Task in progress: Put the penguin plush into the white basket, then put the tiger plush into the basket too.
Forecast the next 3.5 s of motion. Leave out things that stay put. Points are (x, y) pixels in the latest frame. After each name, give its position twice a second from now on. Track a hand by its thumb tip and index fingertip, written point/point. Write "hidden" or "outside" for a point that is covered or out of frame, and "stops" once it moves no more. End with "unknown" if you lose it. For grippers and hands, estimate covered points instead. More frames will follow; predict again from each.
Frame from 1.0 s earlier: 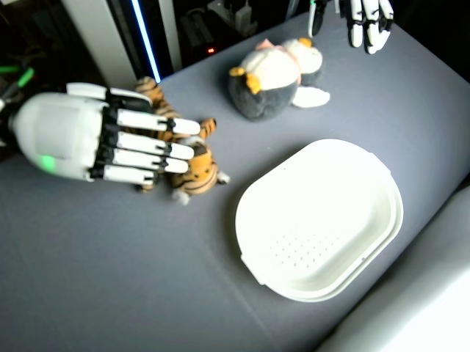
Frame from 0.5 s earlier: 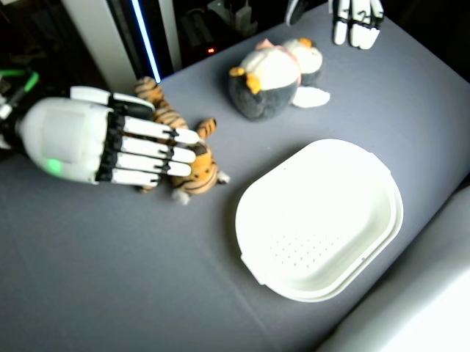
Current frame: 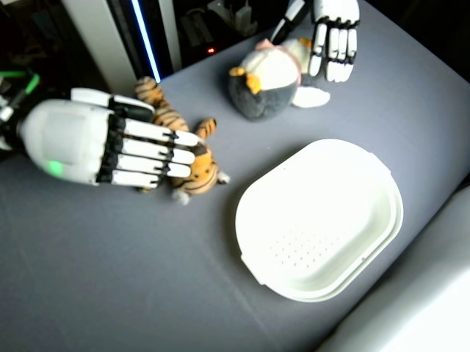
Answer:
grey and white penguin plush: (276, 79) (283, 77) (338, 115) (363, 150) (361, 157) stops
orange striped tiger plush: (176, 142) (176, 142) (176, 142) (176, 142) (176, 142) (179, 141) (208, 163) (255, 199)
left robot hand: (153, 112)/(198, 140) (153, 113)/(198, 137) (152, 118)/(195, 142) (151, 115)/(195, 133) (151, 92)/(195, 84) (162, 105)/(199, 110) (195, 122)/(231, 130) (244, 143)/(282, 145)
right robot hand: (273, 42)/(313, 74) (301, 31)/(318, 65) (347, 63)/(378, 96) (348, 86)/(397, 113) (325, 63)/(374, 67) (319, 53)/(370, 59) (319, 51)/(369, 55) (324, 54)/(369, 55)

